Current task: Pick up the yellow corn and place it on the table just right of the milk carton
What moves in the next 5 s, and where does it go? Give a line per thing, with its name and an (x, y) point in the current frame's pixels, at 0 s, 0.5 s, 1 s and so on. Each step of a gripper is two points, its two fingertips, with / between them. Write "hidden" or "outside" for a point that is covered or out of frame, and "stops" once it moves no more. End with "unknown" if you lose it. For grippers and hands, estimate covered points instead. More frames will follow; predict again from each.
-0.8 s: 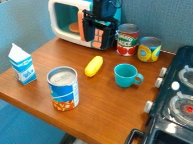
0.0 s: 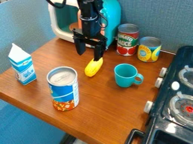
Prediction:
yellow corn: (94, 66) (94, 66) (92, 65) (88, 64) (84, 62) (83, 58) (72, 56) (62, 56) (55, 55) (47, 55) (51, 59)
black robot gripper: (81, 54)/(97, 60) (82, 57)/(99, 60) (82, 59)/(99, 61) (80, 60)/(95, 63) (78, 62)/(91, 65) (77, 56)/(88, 60) (66, 53)/(76, 58) (56, 53)/(66, 57) (49, 52)/(60, 56) (41, 50)/(52, 53) (44, 43)/(57, 47)

